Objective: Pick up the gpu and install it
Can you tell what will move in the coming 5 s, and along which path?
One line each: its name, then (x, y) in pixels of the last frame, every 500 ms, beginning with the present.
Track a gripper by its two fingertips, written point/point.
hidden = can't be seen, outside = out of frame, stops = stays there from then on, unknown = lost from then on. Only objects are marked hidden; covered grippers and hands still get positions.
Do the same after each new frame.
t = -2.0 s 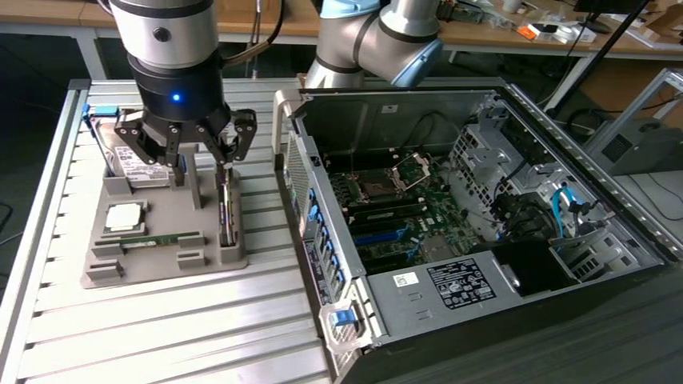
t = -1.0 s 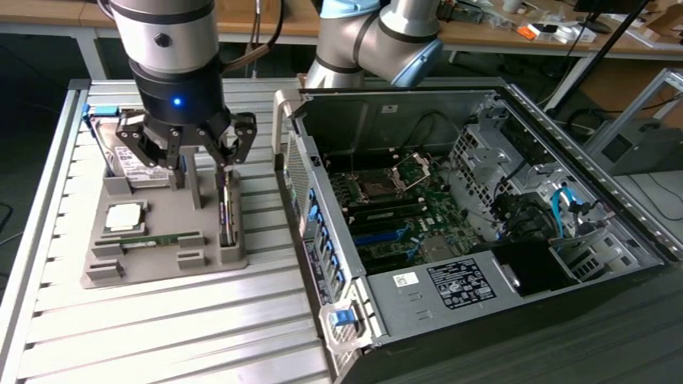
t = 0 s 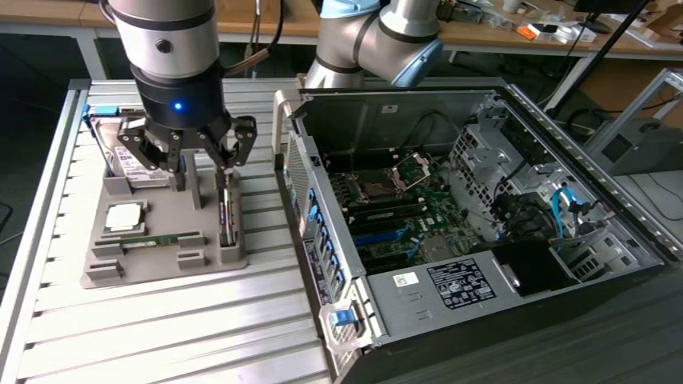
robot gripper: (181, 191)/(222, 188) (182, 192)/(223, 189) (183, 194)/(223, 190) (184, 195)/(224, 192) (185, 197)/(225, 193) (187, 198)/(228, 195) (191, 199)/(231, 196) (197, 200)/(236, 197) (204, 201)/(242, 197) stops

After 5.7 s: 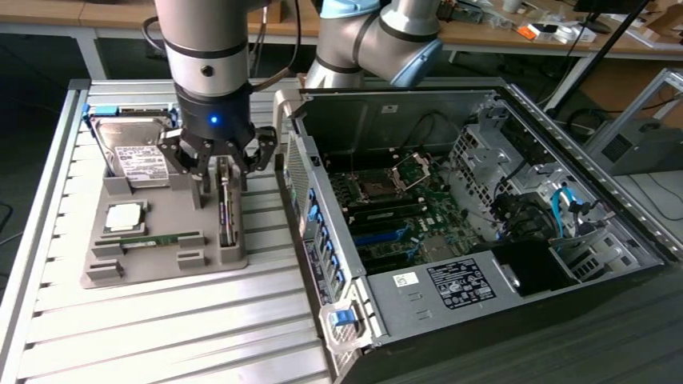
robot gripper: (207, 194)/(244, 191) (207, 193)/(244, 190) (206, 193)/(243, 190) (206, 192)/(242, 189) (205, 194)/(241, 191) (204, 197)/(240, 194) (202, 199)/(239, 196) (203, 202)/(238, 198) (203, 202)/(239, 199) (210, 203)/(235, 201) (215, 203)/(233, 201)

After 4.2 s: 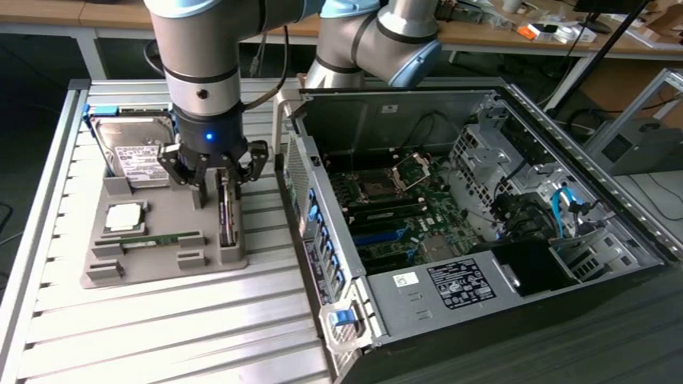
robot gripper: (203, 203)/(239, 199) (212, 203)/(234, 201) stops

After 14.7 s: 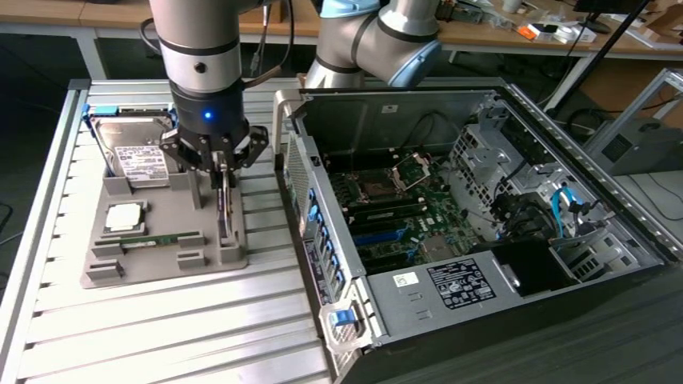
graphics card: (224, 191) (224, 190) (224, 189) (223, 188) (223, 187) (223, 186) (222, 184) (222, 182) (222, 180) stops
robot gripper: (215, 189)/(233, 188) (214, 188)/(232, 187) (214, 187)/(232, 185) (214, 186)/(232, 184) (213, 185)/(232, 183) (213, 183)/(232, 181) (213, 182)/(232, 180) (212, 180)/(232, 178) (212, 178)/(231, 176) stops

